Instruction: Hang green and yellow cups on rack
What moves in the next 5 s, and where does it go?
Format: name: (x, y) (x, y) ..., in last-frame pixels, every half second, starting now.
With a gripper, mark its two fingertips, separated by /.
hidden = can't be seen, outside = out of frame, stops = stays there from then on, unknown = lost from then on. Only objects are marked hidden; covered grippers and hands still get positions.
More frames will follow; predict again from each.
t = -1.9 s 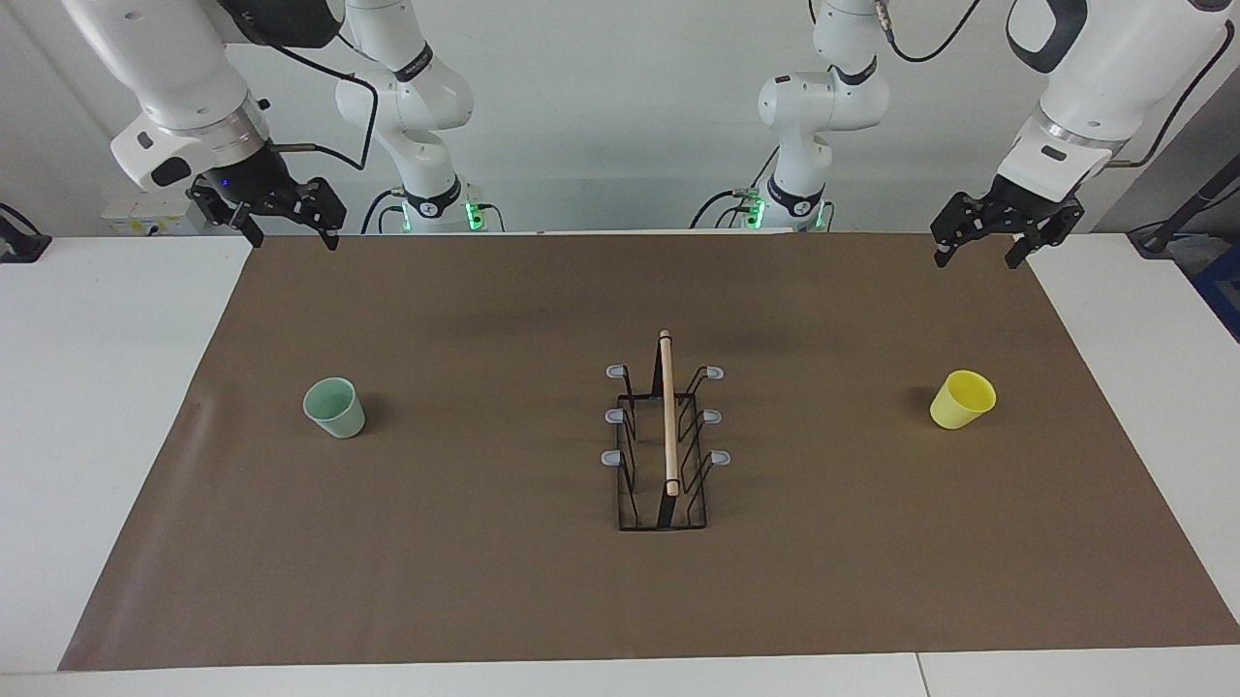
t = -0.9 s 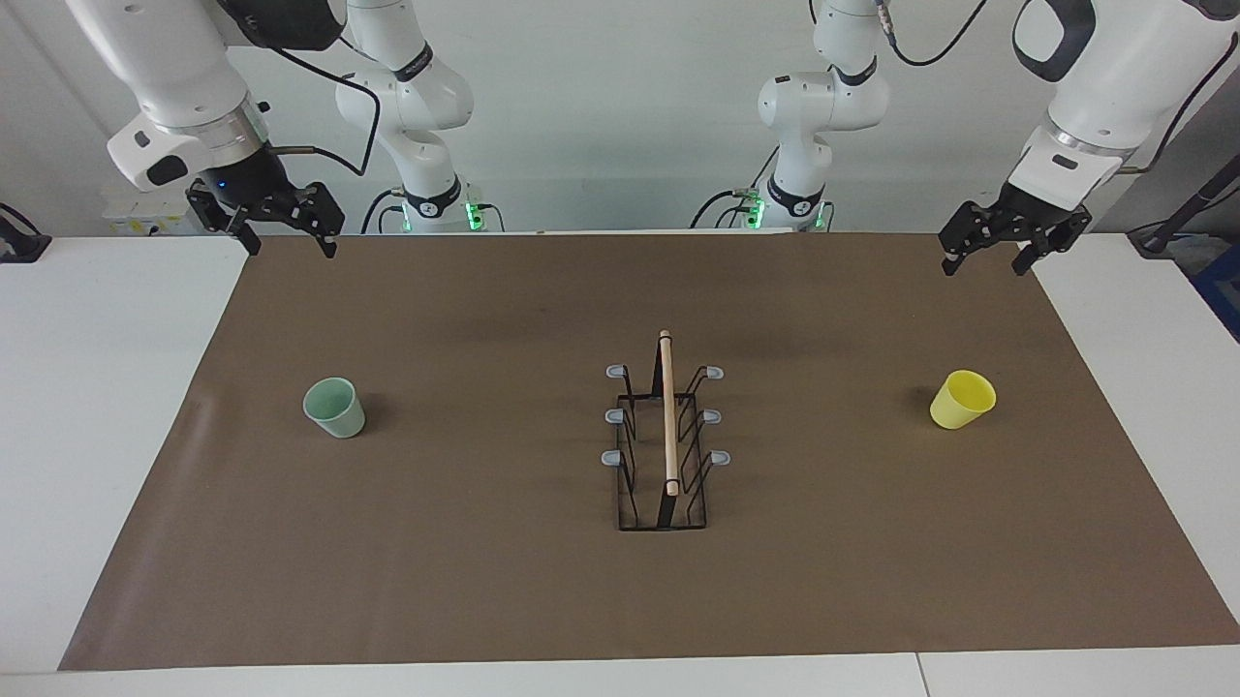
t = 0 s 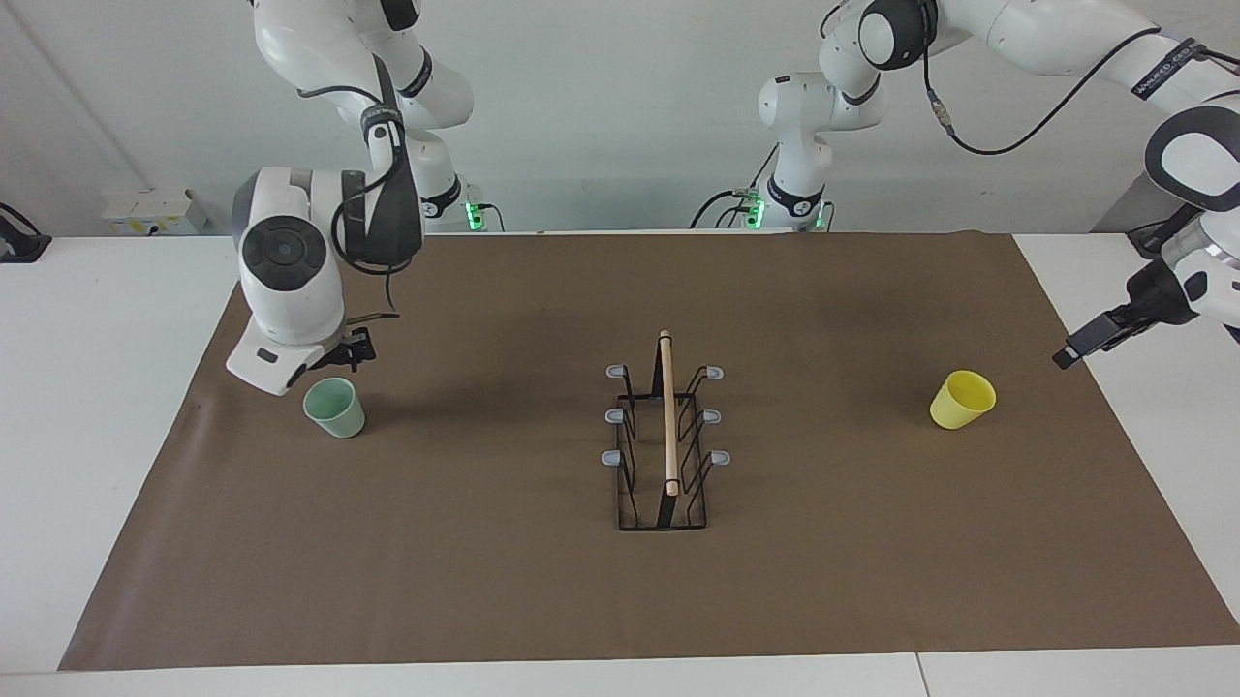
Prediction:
green cup: (333, 407) (333, 407) (333, 407) (333, 407) (333, 407) (333, 407) (330, 407) (335, 404) (350, 393) (383, 394) (414, 389)
robot's left gripper: (1064, 363)/(1102, 346) (1067, 399)/(1071, 368) (1051, 403)/(1027, 363) (1028, 390)/(991, 349) (1020, 387)/(979, 349) (1010, 408)/(968, 371) (984, 419)/(942, 383) (972, 424)/(928, 390) (975, 425)/(929, 391) (971, 435)/(924, 402) (960, 434)/(929, 412)
robot's right gripper: (283, 382)/(349, 368) (319, 421)/(356, 381) (355, 420)/(366, 376) (359, 425)/(358, 381) (356, 430)/(352, 386) (342, 434)/(339, 391) (334, 433)/(333, 396) (331, 427)/(338, 397) (340, 412)/(362, 383) (369, 410)/(399, 381) (392, 405)/(427, 375)

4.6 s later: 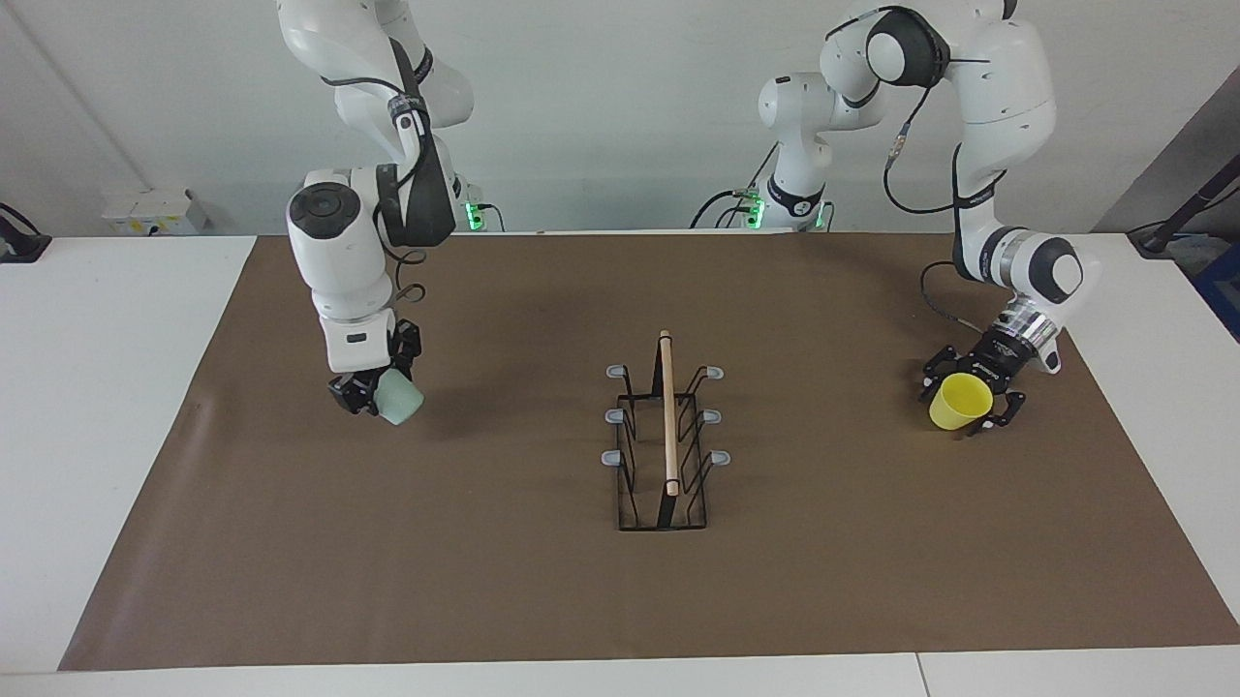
green cup: (391, 395) (420, 388) (486, 375) (497, 370) (505, 366) stops
yellow cup: (959, 401) (966, 399) (999, 393) (1021, 370) (1042, 345) (1040, 328) (1028, 317) (1015, 306) (987, 307) (955, 311) (937, 315)
robot's left gripper: (971, 435)/(924, 402) (962, 434)/(931, 412) (1001, 430)/(965, 409) (1040, 412)/(1002, 389) (1058, 386)/(1021, 362) (1052, 368)/(1019, 344) (1041, 360)/(1014, 336) (1027, 348)/(1006, 324) (1010, 343)/(996, 318) (981, 348)/(971, 320) (968, 348)/(959, 320)
robot's right gripper: (373, 411)/(404, 382) (401, 405)/(437, 375) (474, 400)/(511, 366) (491, 392)/(527, 357) stops

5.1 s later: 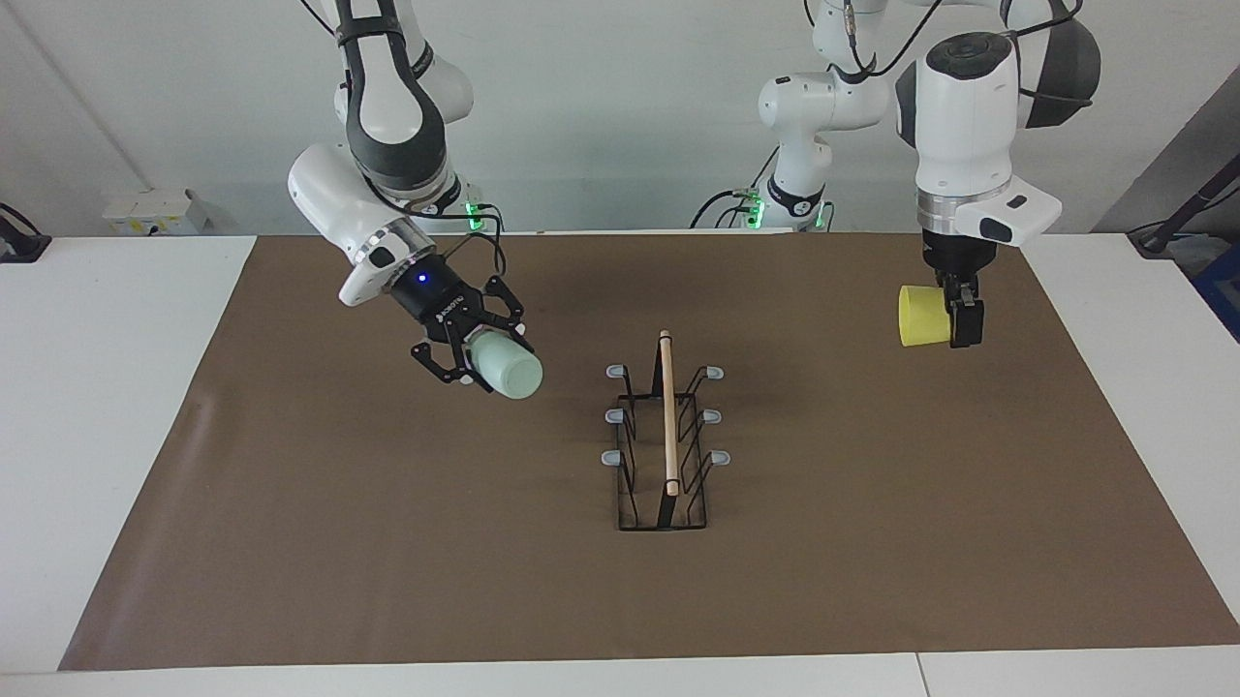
green cup: (506, 364) (477, 375) (528, 354) (567, 334) (584, 329) (600, 326) (612, 331) (614, 347) stops
yellow cup: (934, 316) (890, 309) (864, 302) (862, 300) (861, 299) (859, 299) (853, 299) (835, 302) (812, 304) (806, 309) (795, 315)
robot's left gripper: (963, 348)/(954, 320) (918, 340)/(912, 314) (894, 328)/(892, 303) (894, 326)/(894, 300) (893, 325)/(892, 299) (896, 323)/(895, 297) (885, 323)/(885, 297) (865, 325)/(866, 300) (841, 328)/(844, 304) (836, 333)/(840, 309) (822, 339)/(828, 316)
robot's right gripper: (494, 391)/(531, 356) (463, 400)/(499, 369) (519, 380)/(554, 347) (560, 361)/(595, 328) (588, 349)/(620, 314) (604, 343)/(632, 307) (613, 355)/(638, 318) (611, 367)/(637, 332) stops

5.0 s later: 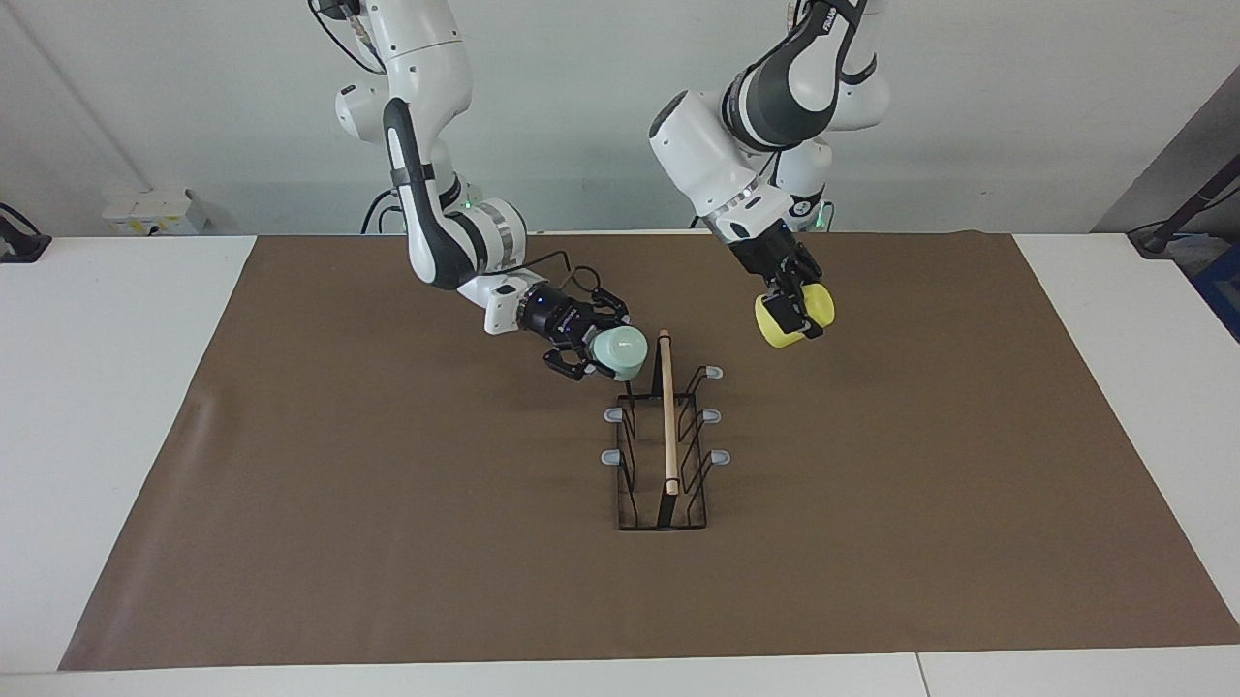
green cup: (620, 352) (617, 376) stops
yellow cup: (794, 316) (780, 322) (760, 330) (740, 344) (720, 357) (713, 368) (710, 380) stops
robot's left gripper: (822, 339)/(828, 316) (808, 346)/(819, 324) (781, 355)/(799, 336) (753, 371)/(777, 353) (733, 383)/(756, 366) (723, 384)/(745, 368) (715, 383)/(741, 366) (701, 378)/(736, 356) (705, 372)/(742, 345) (744, 384)/(786, 351) (796, 385)/(843, 354)
robot's right gripper: (616, 373)/(640, 338) (612, 382)/(639, 344) (563, 399)/(602, 356) (464, 407)/(512, 368) (369, 419)/(417, 381) (280, 420)/(331, 380) (228, 407)/(290, 369) (257, 396)/(323, 367) (304, 355)/(372, 338) (319, 289)/(389, 283) (255, 230)/(326, 229)

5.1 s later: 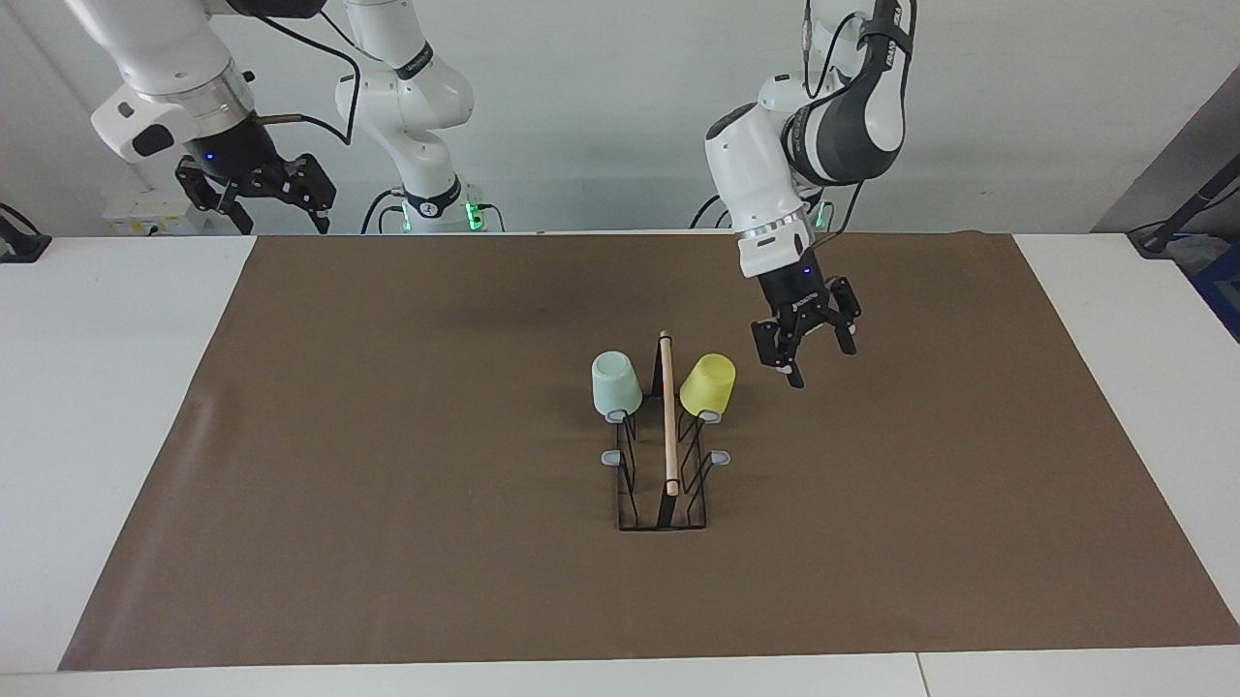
robot's left gripper: (802, 385)/(850, 354) (868, 365)/(925, 340) (906, 333)/(971, 323) (953, 279)/(1023, 278) (950, 252)/(1020, 254) (942, 254)/(1011, 258) stops
robot's right gripper: (252, 229)/(323, 229) (258, 238)/(329, 237) (258, 243)/(329, 243) (261, 250)/(331, 248) (262, 250)/(332, 249) (263, 250)/(333, 249) (263, 250)/(333, 248) (266, 250)/(337, 248) (270, 250)/(340, 248) (270, 250)/(340, 248) (329, 268)/(397, 264)

